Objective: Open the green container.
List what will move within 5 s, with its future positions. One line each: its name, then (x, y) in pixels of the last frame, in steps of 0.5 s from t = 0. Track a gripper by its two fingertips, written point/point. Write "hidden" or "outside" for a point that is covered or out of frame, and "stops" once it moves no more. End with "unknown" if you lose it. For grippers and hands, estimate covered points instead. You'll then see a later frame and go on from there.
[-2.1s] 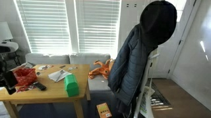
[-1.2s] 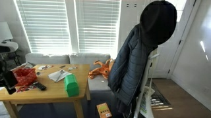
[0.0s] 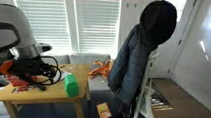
green plastic container: (71, 85) (71, 85) (71, 85) (71, 85) (71, 85) (71, 85) (71, 86) (69, 86) (67, 85) stops
gripper: (52, 83)/(34, 84) (61, 80)/(44, 83) (62, 79)/(45, 82) (73, 77)/(60, 80) (77, 78)/(65, 81) (77, 80)/(65, 83) (77, 81)/(64, 83) (76, 82)/(64, 82) (73, 82)/(64, 80) (74, 80)/(66, 77) (75, 77)/(66, 76)

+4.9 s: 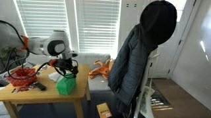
green plastic container: (66, 84) (66, 84) (66, 84) (66, 84) (67, 84) (71, 82) (74, 77) (74, 75) (73, 75) (72, 74) (69, 75)
gripper: (75, 78)/(66, 76) (74, 77)/(64, 76) (72, 77)/(62, 76) (73, 78)/(62, 78) (72, 80)/(63, 80) (76, 77)/(68, 79) (76, 69)/(70, 74) (75, 66)/(70, 72) (74, 67)/(69, 73) (72, 66)/(68, 72) (68, 66)/(65, 73)

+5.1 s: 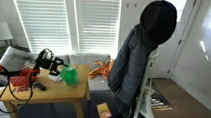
green plastic container: (69, 75) (71, 76) (71, 76) (72, 73) (73, 72) (72, 72) (72, 73) (72, 76) (73, 76) (73, 76) (72, 72)
gripper: (68, 66)/(65, 74) (69, 67)/(66, 74) (70, 67)/(68, 74) (70, 64)/(69, 71) (70, 62)/(69, 69) (70, 62)/(69, 70) (69, 63)/(69, 70) (69, 67)/(68, 74) (69, 67)/(69, 74) (69, 67)/(70, 74) (69, 64)/(69, 71)

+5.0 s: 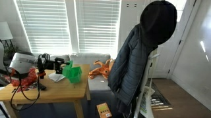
green plastic container: (72, 72) (73, 68) (73, 68) (70, 69) (68, 71) (61, 77) (60, 83) (65, 83) (72, 79) (74, 73) (76, 67)
gripper: (69, 64)/(69, 71) (74, 60)/(71, 65) (76, 60)/(70, 64) (75, 62)/(68, 65) (73, 64)/(66, 67) (69, 69)/(59, 71) (70, 77)/(60, 77) (77, 78)/(67, 78) (82, 72)/(74, 74) (82, 65)/(76, 69) (77, 57)/(74, 63)

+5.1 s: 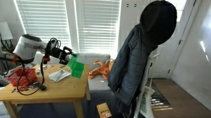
green plastic container: (76, 66) (76, 67) (74, 71) (74, 72) (74, 72) (74, 72) (75, 72) (74, 73) (73, 73) (72, 73) (71, 74)
gripper: (76, 56)/(74, 63) (75, 57)/(73, 64) (71, 61)/(71, 68) (71, 62)/(71, 69) (71, 63)/(72, 70) (71, 63)/(72, 70) (71, 64)/(72, 71) (71, 64)/(72, 71) (71, 63)/(71, 72) (70, 63)/(70, 71) (70, 64)/(68, 72)

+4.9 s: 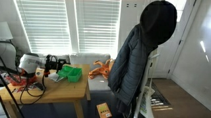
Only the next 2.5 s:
gripper: (70, 64)/(68, 72) (71, 65)/(67, 72) (71, 65)/(65, 72) (69, 67)/(60, 72) (71, 67)/(60, 71) (67, 62)/(54, 64)

